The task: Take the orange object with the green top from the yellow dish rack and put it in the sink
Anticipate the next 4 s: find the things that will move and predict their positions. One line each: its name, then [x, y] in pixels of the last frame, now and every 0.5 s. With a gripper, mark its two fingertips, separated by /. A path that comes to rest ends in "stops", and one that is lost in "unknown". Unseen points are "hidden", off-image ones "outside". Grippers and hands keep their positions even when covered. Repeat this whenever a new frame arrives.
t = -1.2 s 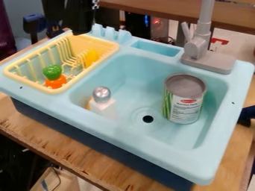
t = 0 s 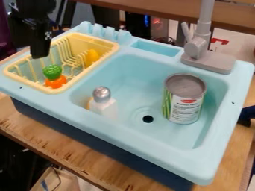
orange toy with green top: [55, 78] [55, 78] [55, 78] [57, 74] [72, 55] [100, 44] [122, 51] [135, 82] [137, 92]
black robot gripper: [40, 57]/[22, 47] [47, 71]/[29, 61] [55, 77]/[37, 68] [62, 75]/[46, 69] [77, 54]/[59, 50] [105, 44]/[86, 38] [129, 52]/[109, 45] [142, 84]/[125, 76] [143, 93]/[127, 85]

